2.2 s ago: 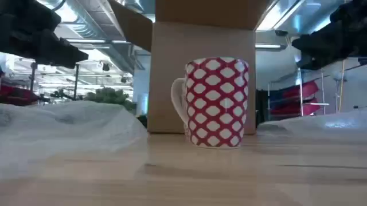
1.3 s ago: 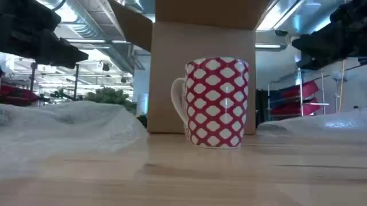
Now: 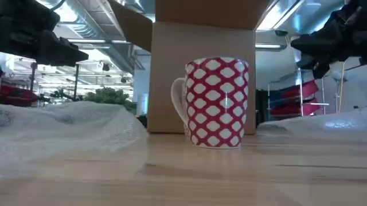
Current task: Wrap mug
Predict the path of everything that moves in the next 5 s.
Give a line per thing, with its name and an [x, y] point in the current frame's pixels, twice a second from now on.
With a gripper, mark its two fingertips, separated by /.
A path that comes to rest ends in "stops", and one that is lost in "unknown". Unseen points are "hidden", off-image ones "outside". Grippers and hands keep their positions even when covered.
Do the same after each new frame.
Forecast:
large-bubble wrap sheet: [324, 126] [324, 126] [324, 126] [324, 126] [324, 128] [328, 123] [331, 110] [319, 97] [310, 89] [299, 88] [283, 88]
left gripper: [74, 66]/[88, 57] [74, 66]/[88, 57] [75, 66]/[88, 57] [75, 66]/[89, 57] [75, 66]/[89, 57] [77, 64]/[84, 61] [88, 54]/[68, 74] [89, 39]/[72, 65] [85, 26]/[75, 56] [94, 24]/[87, 50] [141, 30]/[121, 51]
right gripper: [291, 44]/[317, 77] [292, 36]/[319, 79] [290, 53]/[327, 100] [331, 68]/[366, 94] [349, 87]/[366, 106] [364, 79]/[366, 89] outside outside outside outside outside

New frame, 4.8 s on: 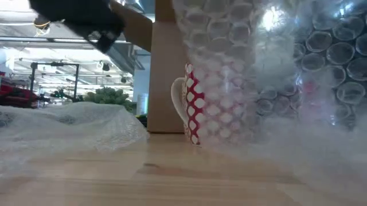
large-bubble wrap sheet: [284, 87] [281, 89] [279, 90] [279, 90] [291, 92] [282, 92] [282, 93] [278, 77] [255, 81] [235, 97] [234, 103]
left gripper: [120, 27]/[105, 51] [171, 33]/[144, 52] [166, 78]/[170, 48] [144, 100]/[186, 85] [211, 112]/[228, 97] [205, 103]/[219, 94] [231, 73]/[222, 71] [202, 48]/[201, 45] [150, 112]/[154, 108] [75, 55]/[79, 51] outside

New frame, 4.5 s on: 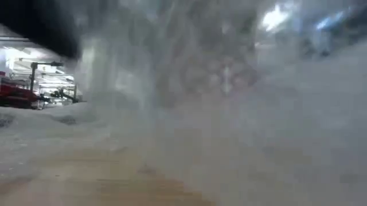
large-bubble wrap sheet: [235, 97] [234, 103] [233, 109] [232, 113] [229, 114] [212, 110] [204, 110] [199, 120] [196, 128] [200, 134] [208, 139]
left gripper: [75, 55]/[79, 51] outside outside outside [70, 152]/[115, 149] [41, 103]/[73, 95] [106, 40]/[113, 36] [143, 75]/[152, 70] [131, 110]/[149, 104] [115, 126]/[139, 121] [110, 131]/[135, 126]

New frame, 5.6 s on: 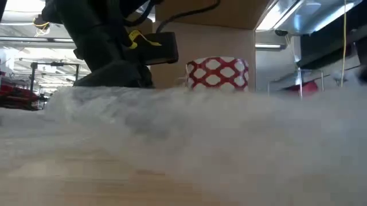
large-bubble wrap sheet: [227, 140] [206, 140] [210, 134] [214, 127] [212, 125] [212, 125] [215, 123] [222, 128] [231, 129] [236, 131] [228, 141]
small-bubble wrap sheet: [60, 133] hidden hidden hidden hidden hidden [54, 130] [52, 126] [50, 126] [50, 130] [50, 130]
left gripper: [135, 135]/[150, 132] [132, 133]/[146, 130] [128, 129]/[144, 126] [124, 125]/[141, 122] [112, 127]/[132, 124] [115, 127]/[135, 124] [100, 113]/[114, 110] [93, 116]/[114, 113] [83, 116]/[119, 112] [60, 113]/[121, 108] [34, 111]/[108, 110]

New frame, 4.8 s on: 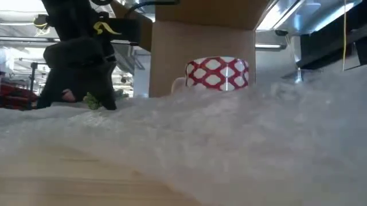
red and white lattice mug: [214, 102] [214, 102] [214, 102] [215, 102] [218, 101] [222, 91] [239, 56] [296, 62] [323, 77] [321, 85] [319, 87]
large-bubble wrap sheet: [232, 138] [222, 146] [212, 150] [209, 151] [208, 152] [206, 154] [204, 157] [204, 159] stops
left gripper: [37, 112]/[114, 110] [30, 111]/[99, 111] [0, 86]/[106, 69] [7, 38]/[94, 26] [43, 44]/[81, 36] [72, 48]/[70, 43] [74, 46]/[73, 42] [76, 43]/[76, 39] [77, 42]/[77, 38] [77, 44]/[76, 39] [53, 48]/[80, 56]
right gripper: outside outside outside [235, 42]/[250, 54] [236, 61]/[251, 72] [238, 68]/[253, 76] [256, 27]/[268, 35] [315, 16]/[326, 24] [330, 24]/[345, 31] [327, 25]/[354, 31] outside

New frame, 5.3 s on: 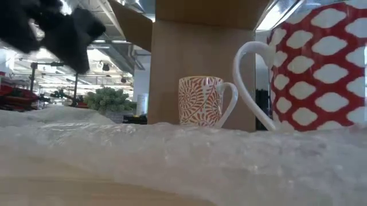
red and white lattice mug: [319, 87] [319, 87] [320, 87] [319, 86] [315, 85] [307, 86] [306, 88] [310, 90] [309, 90] [312, 89] [317, 88]
large-bubble wrap sheet: [204, 161] [208, 161] [238, 110] [271, 77] [283, 82] [283, 88] [283, 91] [286, 93] [286, 92] [288, 89] [292, 86]
left gripper: [30, 51]/[84, 72] [50, 159]/[92, 141] [74, 85]/[88, 79] outside outside outside outside outside outside outside outside

